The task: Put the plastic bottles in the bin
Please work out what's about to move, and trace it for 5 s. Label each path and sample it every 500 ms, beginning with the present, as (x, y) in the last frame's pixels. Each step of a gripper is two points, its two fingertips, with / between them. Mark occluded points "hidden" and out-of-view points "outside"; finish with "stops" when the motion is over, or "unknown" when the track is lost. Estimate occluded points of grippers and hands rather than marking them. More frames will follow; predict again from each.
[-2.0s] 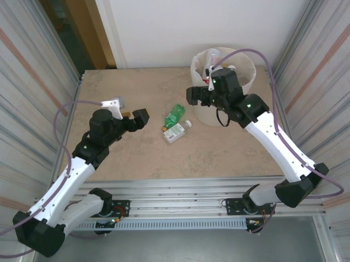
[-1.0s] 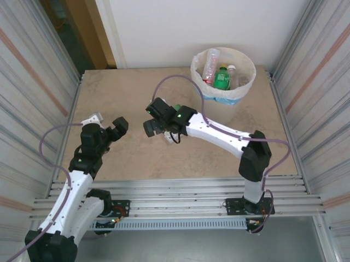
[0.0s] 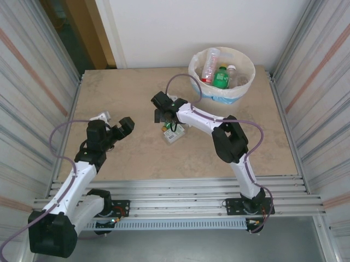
green bottle with orange cap: (173, 117) (173, 117) (173, 117) (173, 117) (173, 117) (169, 116) (158, 115) (148, 107) (142, 104) (140, 105) (143, 103)
robot's left gripper: (117, 129)/(131, 121) (119, 128)/(133, 120) (121, 128)/(134, 121) (142, 120)/(157, 118) (164, 114)/(178, 116) (164, 117)/(175, 119) (152, 119)/(161, 120) (145, 110)/(155, 109) (144, 107)/(151, 104) (144, 108)/(149, 104) (143, 106)/(150, 102)
robot's right gripper: (161, 117)/(179, 117) (162, 115)/(180, 115) (161, 116)/(179, 114) (163, 109)/(184, 107) (179, 99)/(201, 100) (182, 98)/(204, 100) (181, 99)/(203, 100) (171, 108)/(192, 106) (154, 122)/(167, 117) (139, 124)/(148, 120) (141, 123)/(145, 121)

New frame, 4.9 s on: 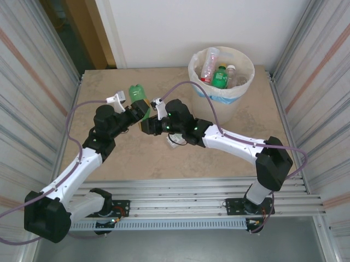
green bottle with orange cap: (139, 104) (158, 97) (204, 74) (240, 55) (239, 54) (235, 55) (229, 58) stops
robot's left gripper: (144, 106)/(149, 102) (136, 106)/(147, 104) (126, 108)/(139, 108) (128, 109)/(141, 108) (129, 110)/(143, 108) (130, 110)/(144, 108) (130, 110)/(144, 108) (129, 110)/(143, 107) (129, 110)/(143, 107) (129, 110)/(143, 108) (144, 111)/(158, 113)
robot's right gripper: (140, 123)/(145, 121) (155, 115)/(161, 113) (209, 81)/(216, 82) (235, 74)/(241, 75) (238, 72)/(244, 71) (236, 74)/(242, 71) (235, 72)/(247, 67) (243, 64)/(257, 61) (239, 59)/(255, 58) (236, 56)/(254, 55) (241, 58)/(259, 58)

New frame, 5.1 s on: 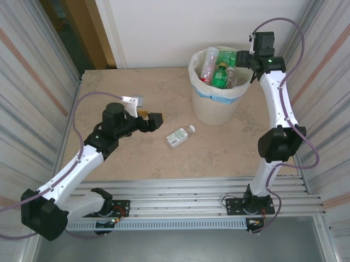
clear bottle with white label and cap: (180, 136) (180, 136) (180, 136) (180, 136) (179, 136) (177, 135) (175, 129) (173, 120) (170, 110) (176, 103) (186, 98)
robot's left gripper: (148, 113)/(163, 115) (160, 120)/(174, 129) (165, 128)/(179, 139) (168, 130)/(181, 142) (168, 135)/(179, 145) (169, 135)/(177, 144) (161, 135)/(171, 143) (155, 119)/(167, 127) (158, 113)/(170, 123) (164, 110)/(174, 122) (165, 106)/(177, 121)
robot's right gripper: (242, 58)/(261, 58) (242, 58)/(262, 58) (238, 57)/(261, 58) (237, 77)/(261, 79) (238, 80)/(262, 83) (237, 81)/(260, 84) (228, 88)/(250, 90) (193, 101)/(210, 100) (174, 104)/(186, 103) (172, 105)/(180, 104) (175, 102)/(181, 102)

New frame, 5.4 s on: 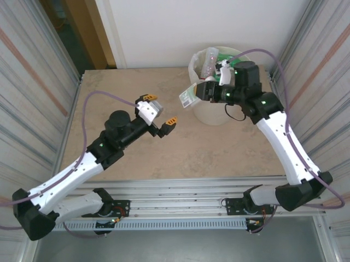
clear bottle with white label and cap: (195, 93) (225, 66) hidden hidden (236, 72) (237, 72) (236, 74) stops
robot's left gripper: (158, 99)/(175, 117) (141, 102)/(162, 113) (135, 105)/(156, 111) (135, 106)/(156, 112) (135, 106)/(156, 112) (136, 106)/(157, 113) (136, 106)/(157, 112) (136, 106)/(157, 112) (125, 109)/(146, 113) (106, 127)/(128, 127) (97, 133)/(118, 131)
robot's right gripper: (195, 89)/(202, 90) (225, 64)/(235, 64) (229, 57)/(240, 54) (236, 58)/(246, 55) (229, 65)/(244, 61) (224, 65)/(239, 63) (234, 74)/(242, 75) (232, 72)/(242, 74) (238, 74)/(256, 77) (244, 120)/(265, 127) (243, 131)/(264, 136)

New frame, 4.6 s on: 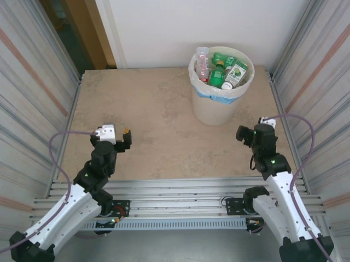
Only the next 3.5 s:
robot's left gripper: (103, 130)/(125, 129) (97, 132)/(118, 131) (106, 129)/(126, 130) (110, 125)/(129, 128) (110, 119)/(128, 122) stops
robot's right gripper: (244, 128)/(265, 134) (243, 131)/(263, 136) (244, 125)/(263, 131) (243, 123)/(262, 128) (243, 123)/(262, 127) (238, 122)/(256, 125) (235, 119)/(252, 121) (232, 120)/(248, 120)

